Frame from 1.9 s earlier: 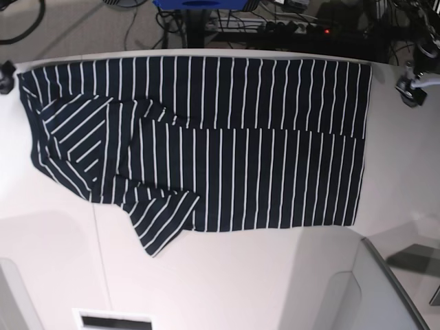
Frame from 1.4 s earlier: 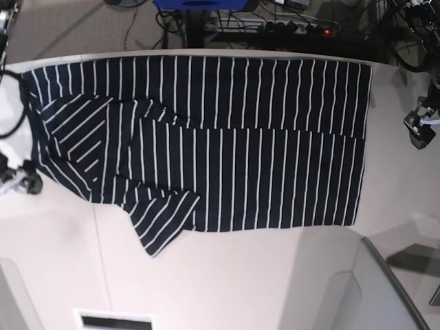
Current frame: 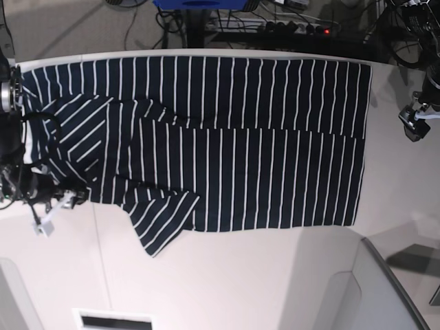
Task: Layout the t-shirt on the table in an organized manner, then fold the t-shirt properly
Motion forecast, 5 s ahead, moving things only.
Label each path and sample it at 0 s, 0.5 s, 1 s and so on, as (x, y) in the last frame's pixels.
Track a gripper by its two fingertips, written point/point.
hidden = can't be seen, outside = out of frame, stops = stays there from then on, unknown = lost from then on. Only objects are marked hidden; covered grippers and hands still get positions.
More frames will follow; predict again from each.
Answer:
robot's left gripper: (433, 110)/(410, 136) (433, 111)/(410, 136) (433, 111)/(410, 136) (433, 111)/(410, 137) (433, 111)/(410, 137) (422, 134)/(393, 152) (409, 166)/(374, 179) (381, 192)/(350, 210) (358, 187)/(351, 189) (344, 191)/(342, 191) (339, 155)/(337, 155)
robot's right gripper: (86, 201)/(71, 199) (102, 209)/(80, 206) (105, 209)/(83, 206) (95, 204)/(92, 203) (88, 206)/(87, 205) (91, 227)/(91, 226) (83, 230)/(82, 230) (82, 219)/(81, 219) stops

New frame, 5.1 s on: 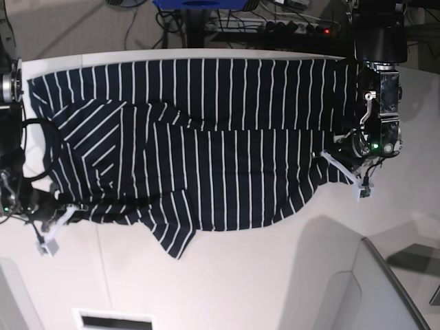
navy striped t-shirt: (204, 140) (205, 140) (205, 140) (205, 141) (205, 142) (206, 142) (209, 148) (208, 157) (204, 148) (201, 134) (201, 131)
robot's left gripper: (340, 158)/(338, 158) (385, 152)/(357, 163) (378, 160)/(353, 172) (376, 167)/(353, 180) (364, 179)/(348, 186) (356, 191)/(354, 192) (358, 245)/(356, 246) (358, 242)/(356, 242) (357, 193)/(356, 194) (365, 168)/(363, 168) (368, 168)/(366, 168)
robot's right gripper: (83, 219)/(83, 219) (82, 219)/(81, 219) (83, 219)/(82, 219) (83, 218)/(82, 218) (83, 218)/(82, 218) (83, 218)/(82, 218) (73, 234)/(72, 234) (68, 229)/(67, 229) (68, 198)/(67, 198) (56, 174)/(55, 174) (72, 146)/(72, 146)

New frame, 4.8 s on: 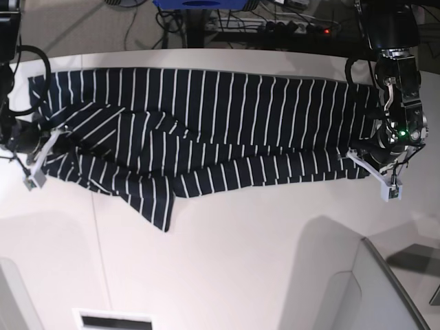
robot's left gripper: (365, 167)/(363, 167) (373, 169)/(372, 169) (356, 150)/(354, 150) (355, 151)/(353, 151) (355, 150)/(353, 150) (354, 147)/(353, 147) (354, 149)/(353, 149) (356, 150)/(354, 150) (359, 158)/(357, 158) (359, 153)/(357, 153) (362, 158)/(360, 158)
robot's right gripper: (70, 151)/(70, 151) (73, 138)/(72, 138) (72, 130)/(71, 131) (66, 175)/(42, 183) (147, 219)/(125, 223) (155, 212)/(141, 213) (160, 208)/(160, 209) (147, 156)/(147, 156) (152, 128)/(151, 128) (156, 123)/(142, 129) (83, 166)/(78, 166)

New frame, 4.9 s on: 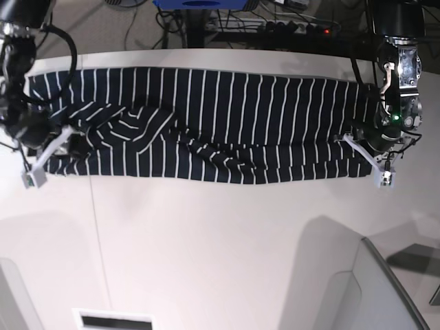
navy striped t-shirt: (202, 124) (202, 124) (202, 124) (202, 124) (202, 124) (202, 124) (204, 124) (214, 124) (199, 125) (188, 124) (185, 124)
robot's left gripper: (362, 158)/(361, 158) (364, 148)/(362, 147) (361, 159)/(360, 159) (360, 145)/(358, 145) (399, 142)/(370, 144) (385, 124)/(354, 130) (370, 132)/(347, 138) (379, 140)/(376, 140) (316, 151)/(312, 149) (249, 141)/(246, 139) (234, 140)/(230, 138)
robot's right gripper: (88, 160)/(74, 161) (53, 152)/(52, 152) (48, 164)/(47, 164) (50, 167)/(49, 167) (51, 166)/(50, 166) (53, 160)/(51, 160) stops

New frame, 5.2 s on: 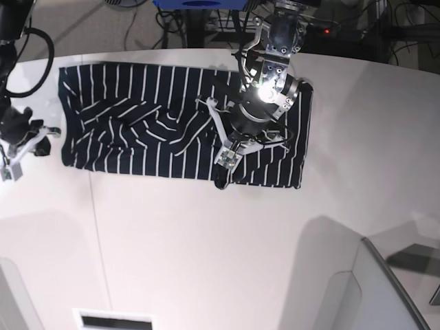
robot's left gripper: (229, 146)/(225, 144) (227, 139)/(223, 137) (200, 139)/(175, 119) (239, 142)/(239, 142) (220, 167)/(220, 167) (235, 186)/(235, 186) (366, 129)/(366, 129) (363, 135)/(363, 135) (308, 139)/(308, 139) (302, 144)/(301, 144) (287, 143)/(287, 143)
robot's right gripper: (52, 157)/(51, 157) (52, 157)/(51, 157) (52, 157)/(51, 157) (52, 158)/(51, 158) (53, 157)/(52, 157) (59, 156)/(50, 156) (69, 141)/(44, 136) (88, 126)/(65, 121) (108, 124)/(85, 121) (115, 126)/(99, 124) (116, 122)/(111, 121)

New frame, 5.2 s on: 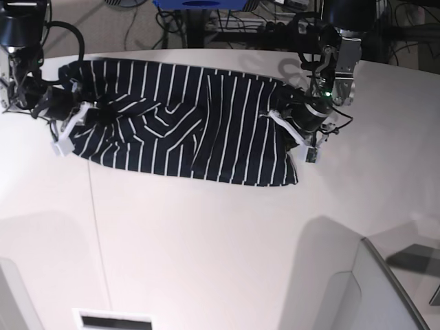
navy striped t-shirt: (181, 122) (159, 127) (164, 127) (176, 127) (183, 128) (188, 130) (191, 131) (194, 132) (196, 132) (198, 133) (201, 133)
robot's left gripper: (277, 143)/(277, 143) (254, 146)/(254, 146) (222, 148)/(222, 148) (223, 144)/(223, 144) (225, 145)/(225, 145) (254, 150)/(254, 150) (292, 131)/(292, 131) (351, 113)/(351, 113) (351, 109)/(351, 109) (351, 111)/(351, 111) (353, 104)/(353, 104)
robot's right gripper: (114, 121)/(112, 121) (95, 144)/(93, 144) (142, 138)/(140, 137) (163, 154)/(161, 153) (191, 152)/(188, 151) (194, 152)/(192, 152) (199, 156)/(196, 156) (218, 147)/(215, 147) (231, 150)/(207, 153) (267, 132)/(243, 139) (210, 155)/(208, 155)

